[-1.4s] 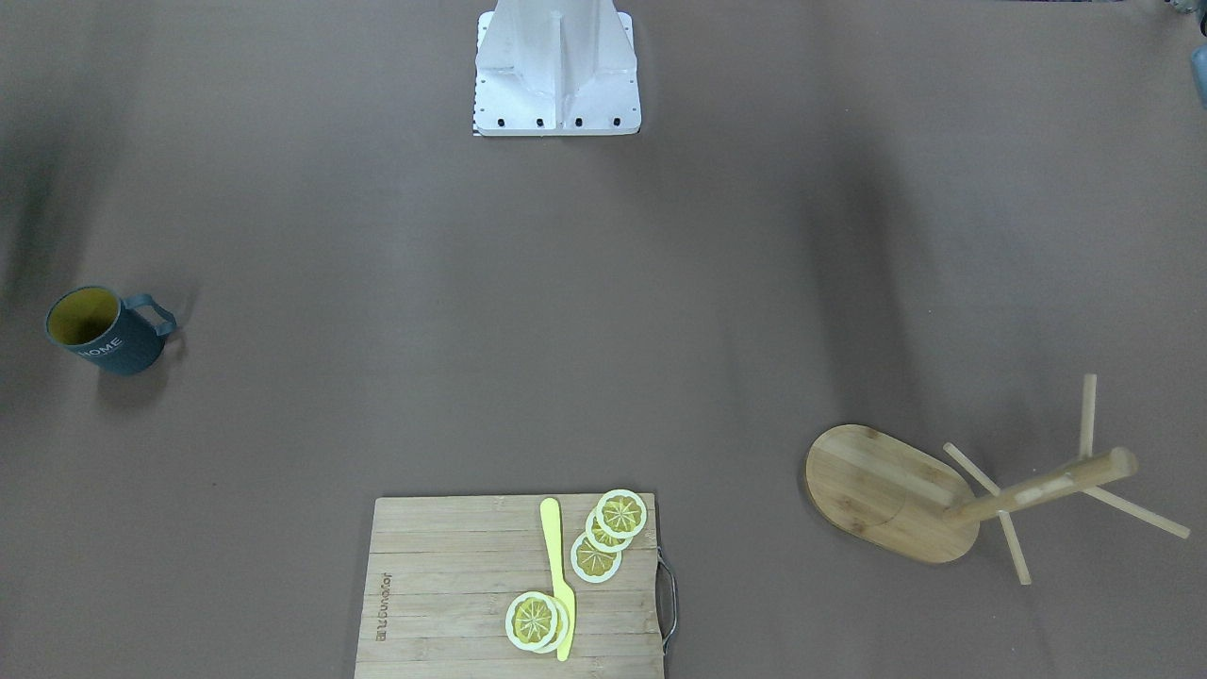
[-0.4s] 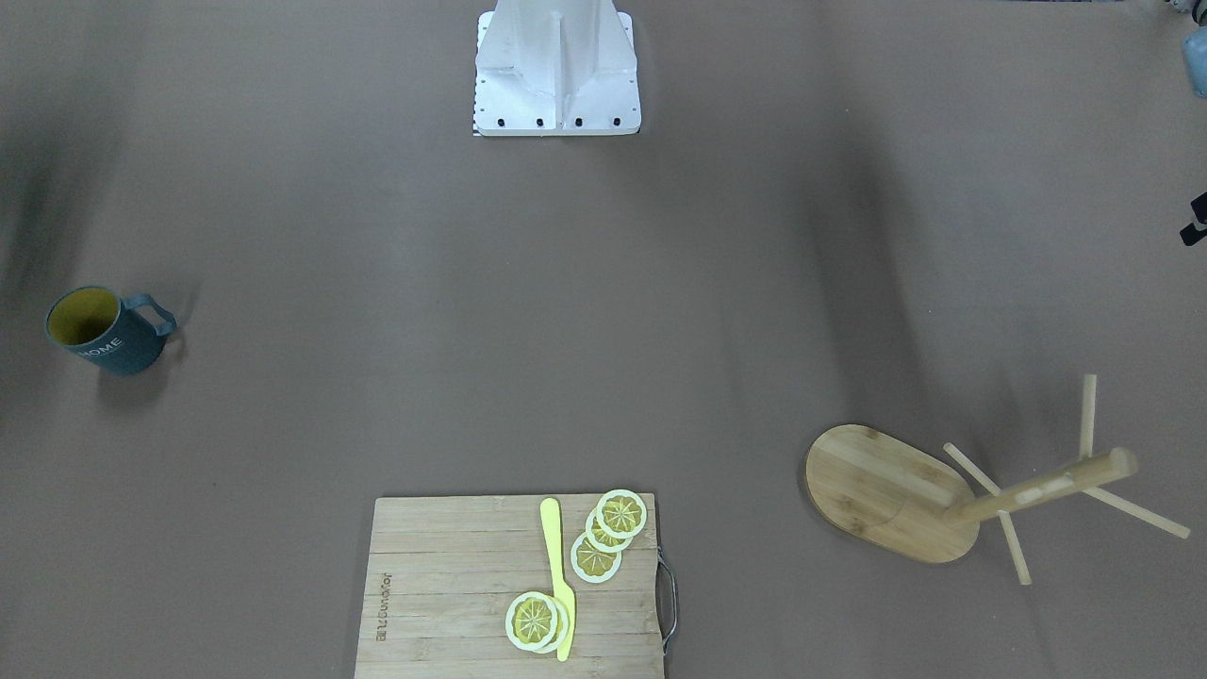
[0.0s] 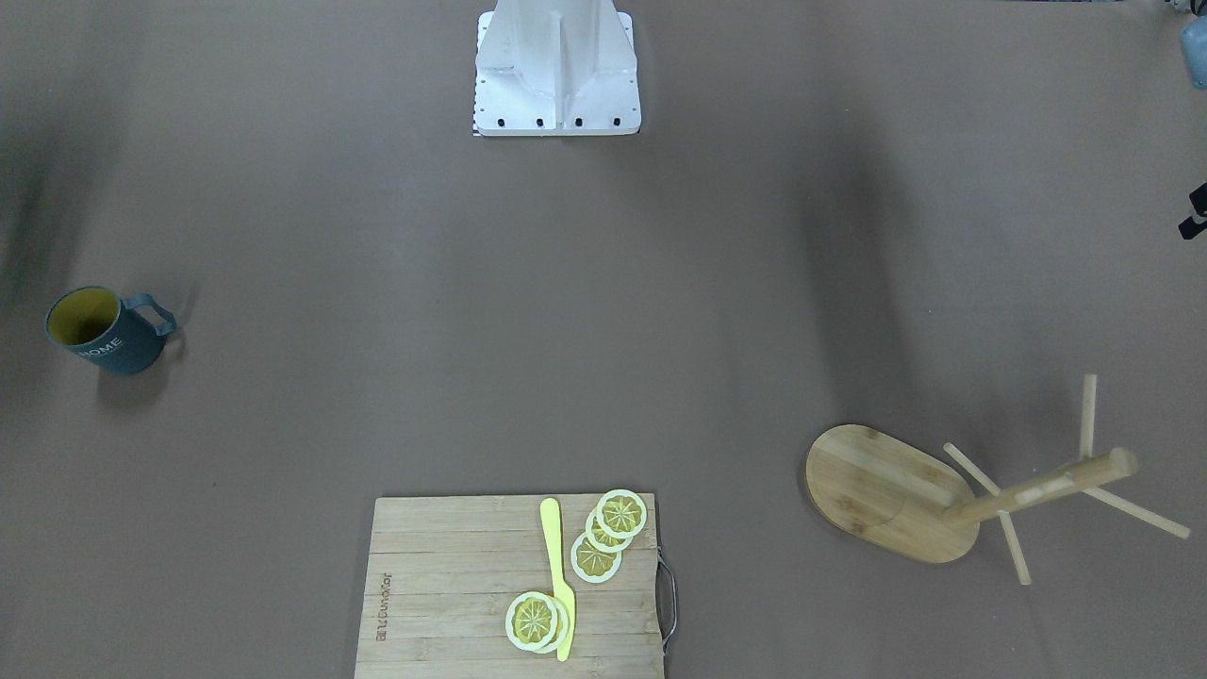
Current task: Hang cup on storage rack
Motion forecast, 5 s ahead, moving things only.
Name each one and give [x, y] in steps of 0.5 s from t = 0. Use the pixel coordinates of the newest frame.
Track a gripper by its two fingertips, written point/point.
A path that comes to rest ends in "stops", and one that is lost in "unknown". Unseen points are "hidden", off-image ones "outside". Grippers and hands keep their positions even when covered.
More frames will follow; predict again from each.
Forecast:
blue mug: [111, 330] [111, 330] [111, 330] [111, 330] [111, 330] [111, 330] [155, 329] [234, 328] [313, 327] [406, 312] [501, 296]
robot's left gripper: outside/[1184, 235] outside/[1178, 236] outside/[1160, 250] outside/[1159, 253] outside/[1160, 254] outside/[1161, 259] outside/[1160, 260] outside/[1160, 261] outside/[1159, 263] [1189, 298]/[1119, 271] [1051, 310]/[991, 265]
robot's right gripper: outside outside outside outside [43, 339]/outside [91, 331]/[25, 353] [93, 335]/[54, 348] [88, 342]/[85, 343] [246, 343]/[243, 344] [458, 301]/[456, 303] [536, 283]/[534, 285]

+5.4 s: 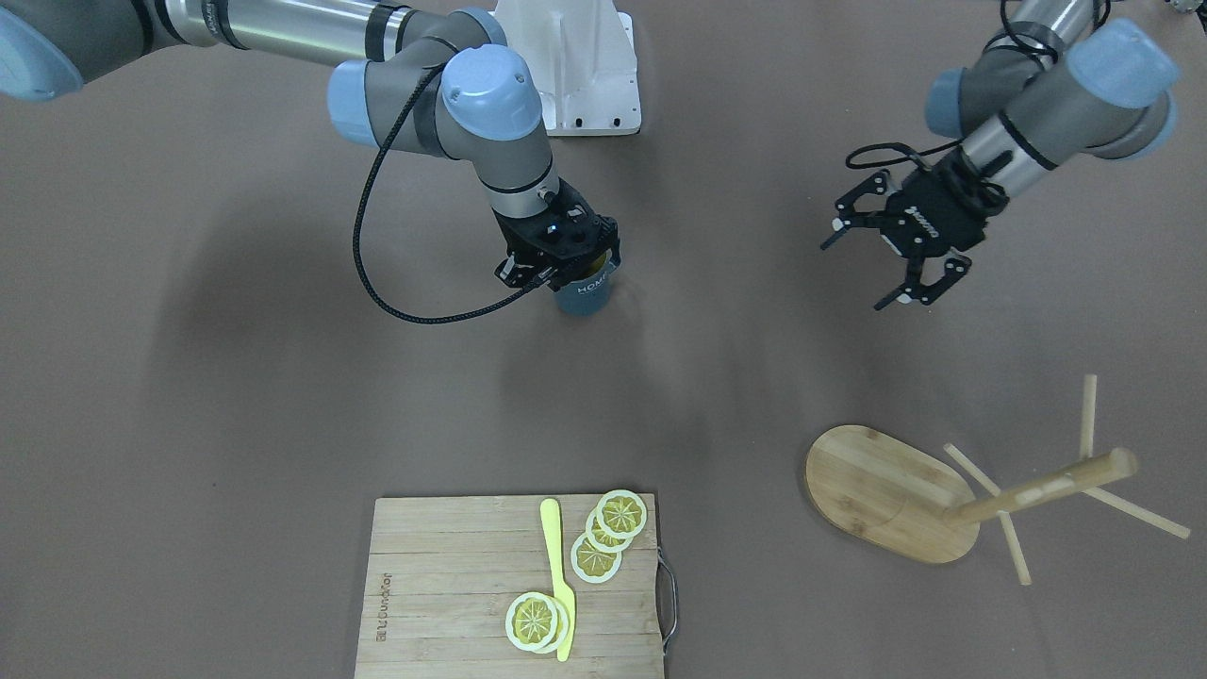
blue mug: [585, 281] [589, 279] [592, 277] [592, 277] [592, 277] [594, 277] [596, 277] [684, 335] [803, 413] [883, 468] [935, 506]
robot's left gripper: [874, 304]/[826, 249] [735, 266]/[695, 211] [655, 247]/[619, 198] [645, 263]/[612, 217] [637, 287]/[605, 242] [635, 293]/[612, 261] [626, 280]/[617, 270] [641, 291]/[629, 281] [744, 359]/[736, 354] [824, 435]/[827, 439] [870, 462]/[884, 469]
robot's right gripper: [556, 284]/[554, 286] [574, 274]/[552, 292] [439, 270]/[375, 319] [338, 286]/[269, 336] [326, 290]/[258, 340] [325, 290]/[257, 340] [291, 295]/[220, 343] [79, 297]/outside outside outside outside

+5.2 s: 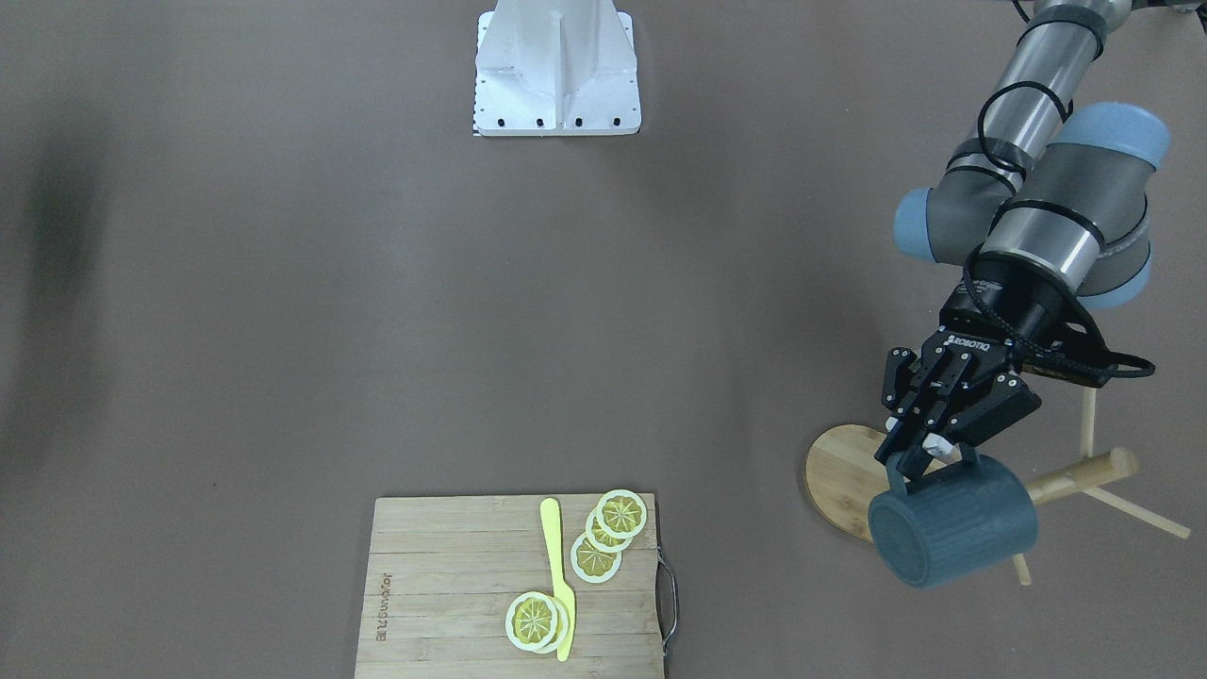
blue mug: [952, 519] [973, 515] [993, 510] [1000, 500] [999, 488] [996, 474] [1012, 478] [1032, 486] [1021, 488] [1007, 488] [1007, 488]
robot's left gripper: [885, 467]/[902, 476] [916, 476]/[938, 485] [943, 463]/[965, 471] [954, 453]/[976, 461] [935, 432]/[955, 441] [936, 416]/[955, 426] [986, 432]/[1006, 443] [989, 437]/[1009, 447] [976, 428]/[1022, 452] [1008, 383]/[1103, 423] [1125, 309]/[1195, 309]

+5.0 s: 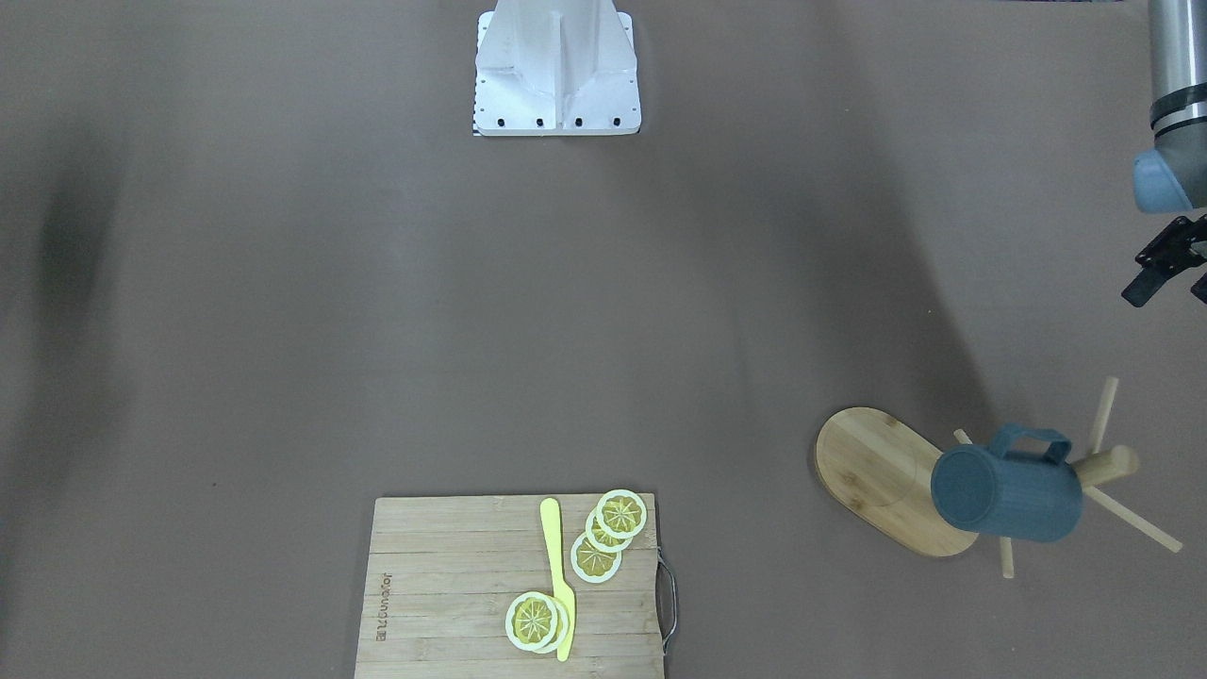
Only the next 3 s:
robot's left gripper: [1130, 306]/[1195, 304] outside outside outside outside outside/[1184, 253] outside/[1184, 256]

